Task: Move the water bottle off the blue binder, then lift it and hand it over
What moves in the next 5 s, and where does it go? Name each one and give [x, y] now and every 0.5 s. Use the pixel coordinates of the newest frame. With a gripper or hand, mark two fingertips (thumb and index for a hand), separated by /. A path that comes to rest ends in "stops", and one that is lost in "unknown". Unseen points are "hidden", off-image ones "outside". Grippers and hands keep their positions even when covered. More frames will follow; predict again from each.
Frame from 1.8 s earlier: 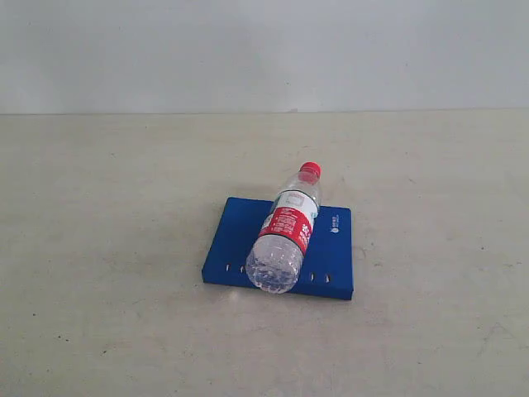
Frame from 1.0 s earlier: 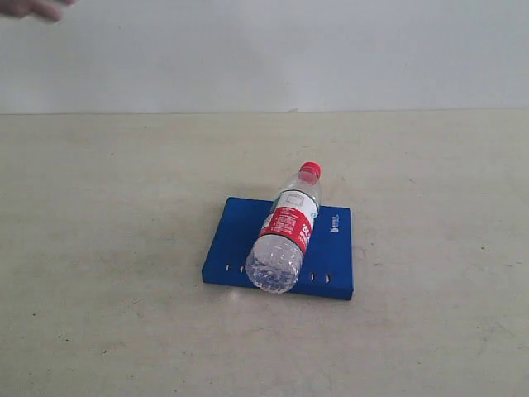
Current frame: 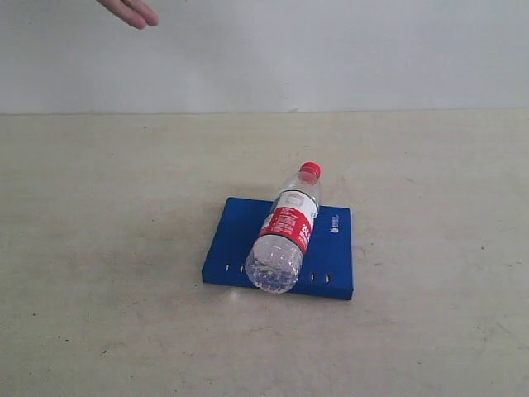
clear water bottle with red cap and label: [286, 229] [286, 229] [286, 229] [284, 229] [282, 230] [280, 230] [276, 194] [272, 159] [343, 114] [375, 111] [407, 107]
human hand: [147, 0]/[156, 22] [120, 0]/[126, 27] [152, 2]/[136, 35] [145, 1]/[138, 31] [138, 1]/[140, 28] [131, 0]/[142, 25] [131, 1]/[137, 28] [131, 2]/[133, 30] [130, 6]/[131, 33] [136, 11]/[137, 39] [142, 17]/[143, 45]
robot's right gripper: outside [362, 112]/[388, 129] [325, 142]/[344, 161] [295, 151]/[314, 168] [298, 155]/[325, 176] [281, 164]/[291, 178] [275, 161]/[285, 175] [287, 84]/[299, 94] [364, 42]/[378, 47] [409, 31]/[427, 25] [421, 28]/[440, 20]

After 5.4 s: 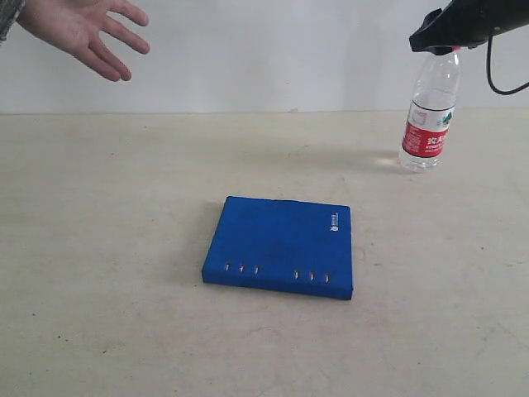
blue ring binder: [280, 246] [280, 246] [280, 246] [280, 246] [280, 246] [280, 246] [280, 246] [272, 252] [260, 261] [227, 281] [219, 285]
human hand: [146, 22]/[148, 50] [125, 14]/[128, 41] [116, 10]/[118, 37] [111, 12]/[113, 39] [108, 14]/[109, 41] [112, 15]/[113, 42] [103, 9]/[103, 35] [98, 14]/[98, 39] [94, 15]/[93, 40] [100, 16]/[100, 41] [101, 15]/[100, 40]
robot's left gripper: outside outside outside outside [94, 198]/[97, 197] [172, 261]/[186, 246] [179, 272]/[198, 249] [180, 266]/[199, 244] [183, 248]/[202, 227] [168, 213]/[187, 195] [135, 197]/[153, 177]
robot's right gripper: [413, 45]/[438, 35] outside [254, 50]/[272, 39] [257, 142]/[280, 134] [277, 201]/[314, 185] [276, 187]/[310, 170] [303, 184]/[337, 176] [305, 203]/[336, 194] [282, 215]/[299, 216] [244, 235]/[262, 234] [250, 234]/[251, 234]

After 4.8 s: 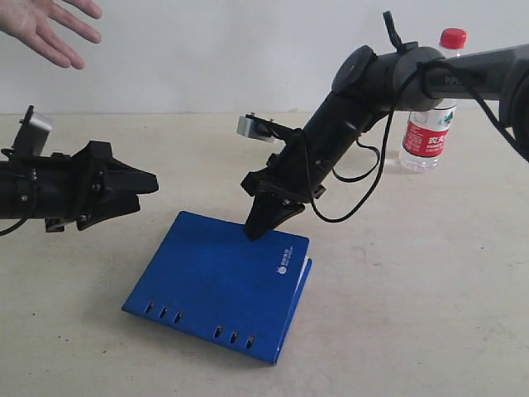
blue ring binder: [220, 285] [217, 272] [211, 218] [211, 205] [201, 205] [205, 193] [215, 174] [218, 165] [221, 156] [233, 159] [228, 161]
human hand: [100, 14]/[99, 39] [101, 16]/[101, 40] [97, 15]/[96, 40] [97, 17]/[97, 42] [98, 17]/[98, 42] [98, 16]/[98, 42] [92, 12]/[94, 38] [91, 7]/[92, 33] [89, 3]/[91, 29] stops
robot's left gripper: [139, 202]/[157, 183] [127, 200]/[147, 181] [120, 208]/[143, 190] [125, 241]/[149, 222] [129, 243]/[153, 224] [125, 235]/[149, 216] [150, 190]/[169, 172] [163, 220]/[180, 202] [185, 185]/[196, 168] [193, 181]/[195, 178] [194, 180]/[196, 176]
robot's right gripper: [250, 235]/[252, 234] [249, 223]/[250, 223] [252, 184]/[253, 184] [244, 184]/[246, 185] [203, 193]/[209, 196] [220, 172]/[220, 172] [229, 158]/[230, 159] [229, 149]/[229, 149] [232, 148]/[233, 148] [260, 193]/[281, 199] [258, 189]/[287, 196]

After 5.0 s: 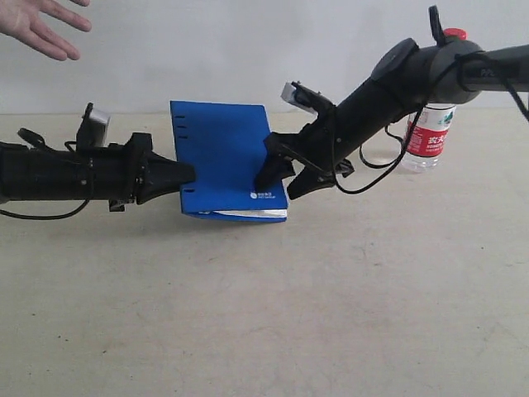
blue ring binder: [228, 161] [237, 176] [250, 155] [247, 162] [235, 167] [222, 172] [212, 171] [200, 170] [182, 173] [178, 174] [152, 130]
human hand: [88, 2]/[90, 27] [86, 1]/[89, 26] [84, 0]/[88, 22] [82, 0]/[87, 22] [78, 0]/[84, 19] [73, 0]/[80, 17] [74, 0]/[81, 17] [67, 0]/[73, 12] [49, 0]/[58, 3] [45, 0]/[56, 16] outside
robot's left gripper: [194, 180]/[196, 176] [196, 206]/[219, 191] [247, 175]/[253, 166] [239, 187]/[255, 162] [204, 164]/[213, 135] [204, 143]/[213, 114] [200, 146]/[214, 124] [185, 137]/[205, 122] [170, 151]/[195, 139] [171, 157]/[179, 154] [138, 85]/[151, 82]
robot's right gripper: [258, 189]/[287, 196] [275, 208]/[277, 208] [267, 220]/[267, 220] [267, 221]/[267, 221] [252, 233]/[252, 233] [232, 191]/[232, 191] [209, 169]/[209, 169] [197, 159]/[197, 159] [180, 165]/[180, 165] [205, 115]/[205, 115] [241, 72]/[241, 72]

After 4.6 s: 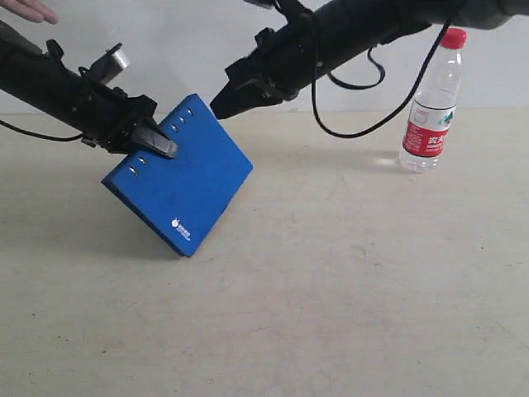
blue ring binder: [179, 175] [146, 119] [113, 64] [113, 41] [141, 9] [141, 5] [141, 11] [152, 27] [162, 44] [173, 61] [185, 82]
human hand: [45, 0]/[56, 19] outside outside outside outside outside outside outside outside [136, 4]/[134, 61] [153, 25]/[143, 84]
robot's left gripper: [167, 154]/[175, 151] [137, 55]/[152, 52] [85, 32]/[101, 26] [74, 12]/[91, 5] [56, 17]/outside outside outside outside outside stops
robot's right gripper: [217, 110]/[217, 110] [241, 65]/[242, 65] [244, 50]/[244, 50] [249, 59]/[249, 59] [249, 59]/[250, 59] outside outside outside [487, 262]/[488, 261] [485, 291]/[485, 291] outside

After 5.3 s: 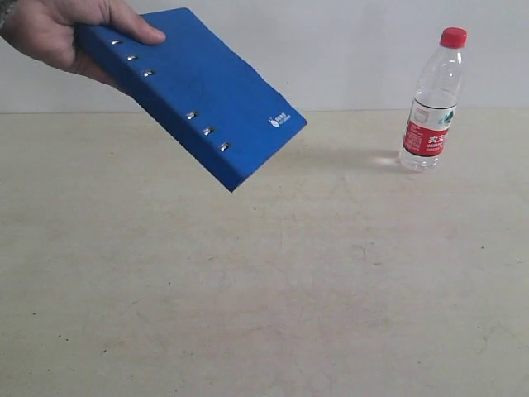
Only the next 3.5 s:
blue ring binder: [193, 94] [171, 74] [176, 81] [187, 83] [186, 88] [184, 87] [184, 89] [184, 92]
human hand: [164, 37]/[149, 98] [144, 25]/[134, 87] [151, 29]/[139, 91] [163, 30]/[151, 94] [163, 34]/[150, 98] [161, 31]/[149, 97] [161, 35]/[150, 101] [160, 38]/[150, 104]

